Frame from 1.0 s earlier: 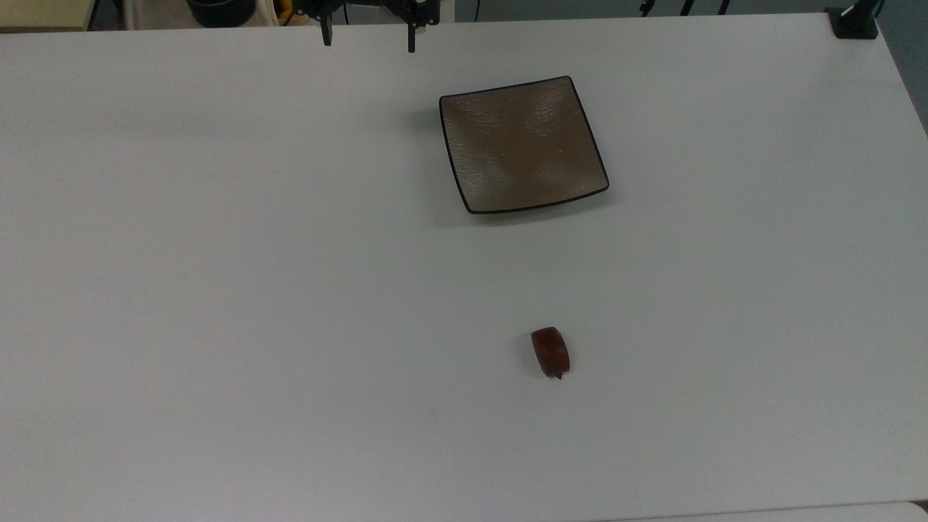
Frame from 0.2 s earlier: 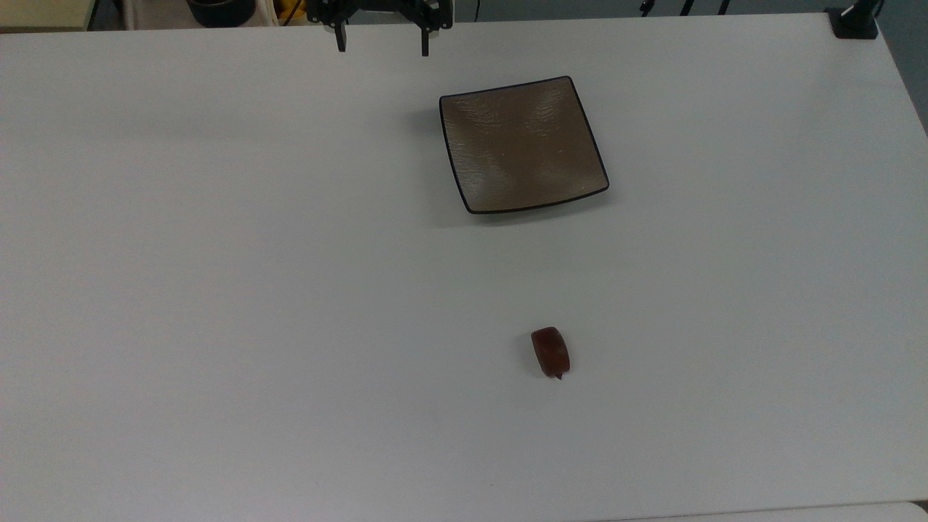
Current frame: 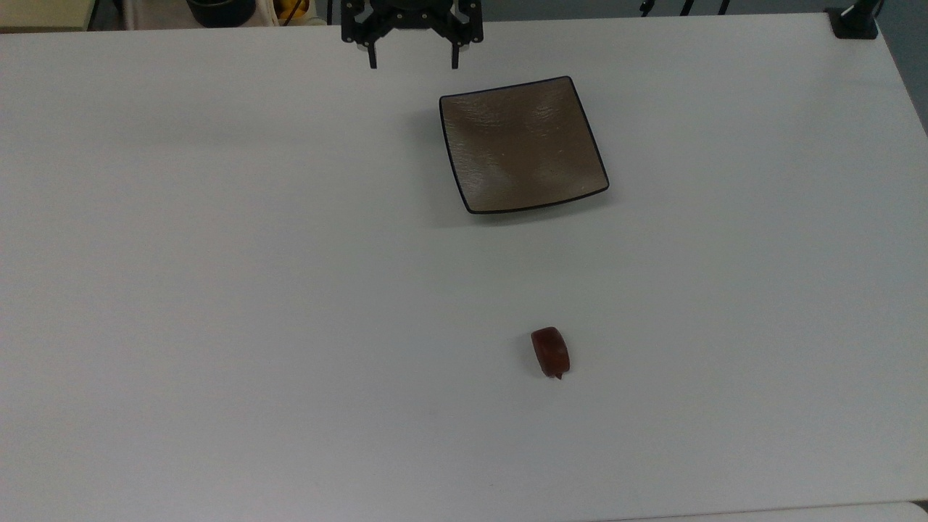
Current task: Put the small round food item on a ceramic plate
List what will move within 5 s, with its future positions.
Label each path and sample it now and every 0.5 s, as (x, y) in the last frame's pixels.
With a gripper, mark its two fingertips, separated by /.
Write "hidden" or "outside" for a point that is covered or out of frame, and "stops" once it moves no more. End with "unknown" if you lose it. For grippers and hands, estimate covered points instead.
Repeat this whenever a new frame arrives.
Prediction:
small reddish-brown food item: (551, 352) (551, 352) (551, 352) (551, 352) (551, 352) (551, 352) (551, 352) (550, 348) (563, 279) (544, 180) (508, 147)
gripper: (374, 60)/(449, 62) (382, 127)/(457, 127) (433, 219)/(511, 215) (489, 299)/(563, 289) (521, 343)/(590, 334) (517, 352)/(582, 342) (535, 355)/(566, 351) (547, 355)/(554, 354) (563, 294)/(573, 293) (543, 186)/(553, 184) (507, 139)/(522, 135)

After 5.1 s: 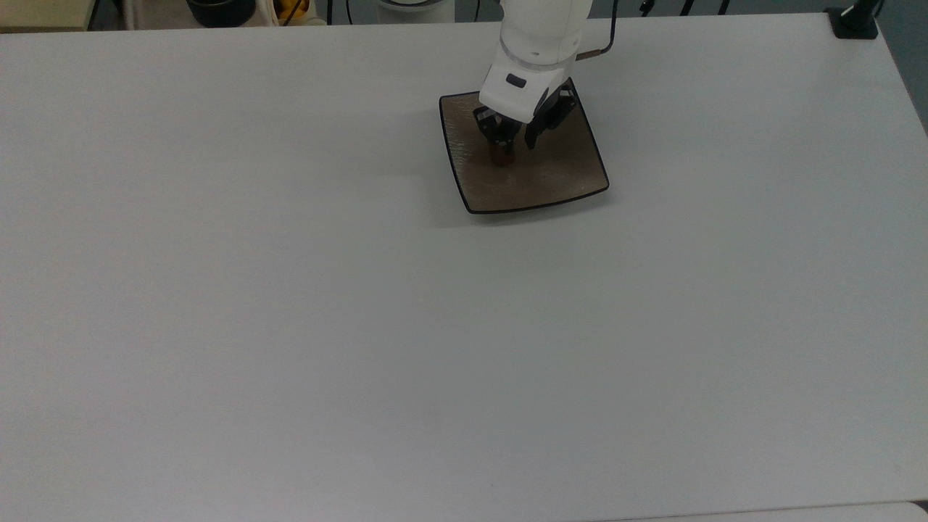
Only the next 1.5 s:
gripper: (503, 141)/(523, 136) (488, 149)/(544, 134) (423, 91)/(489, 84) (355, 43)/(431, 52)

